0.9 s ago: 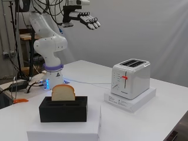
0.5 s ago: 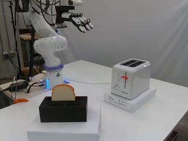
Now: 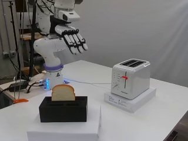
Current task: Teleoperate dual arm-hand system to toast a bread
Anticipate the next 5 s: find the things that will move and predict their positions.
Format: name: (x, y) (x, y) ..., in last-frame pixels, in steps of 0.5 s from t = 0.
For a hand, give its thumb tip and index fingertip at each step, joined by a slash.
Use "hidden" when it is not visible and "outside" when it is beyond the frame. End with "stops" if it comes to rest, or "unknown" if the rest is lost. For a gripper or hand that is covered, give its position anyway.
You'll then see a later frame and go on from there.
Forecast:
slice of bread: (63, 97) (63, 97) (63, 97) (63, 97) (108, 59) (135, 55) (136, 52) (136, 59) (136, 64) stops
five-fingered robot hand: (81, 44)/(87, 50) (77, 60)/(76, 70) (70, 79)/(70, 90) (61, 90)/(63, 94) (104, 52)/(109, 50) (131, 49)/(139, 50) (133, 47)/(141, 48) (136, 49)/(145, 51) (133, 56)/(144, 59) (118, 69)/(132, 72) (117, 75)/(130, 79)

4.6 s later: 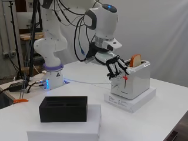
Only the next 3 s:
slice of bread: (136, 65) (136, 65) (136, 66) (136, 66) (136, 67) (135, 71) (135, 72)
red toaster lever: (125, 78) (125, 78) (125, 79) (125, 79) hidden (124, 85) hidden
five-fingered robot hand: (115, 71)/(129, 74) (117, 76)/(130, 80) (119, 82)/(131, 86) (120, 87)/(131, 92) (123, 79)/(135, 82) (122, 88)/(132, 93) (125, 76)/(136, 80)

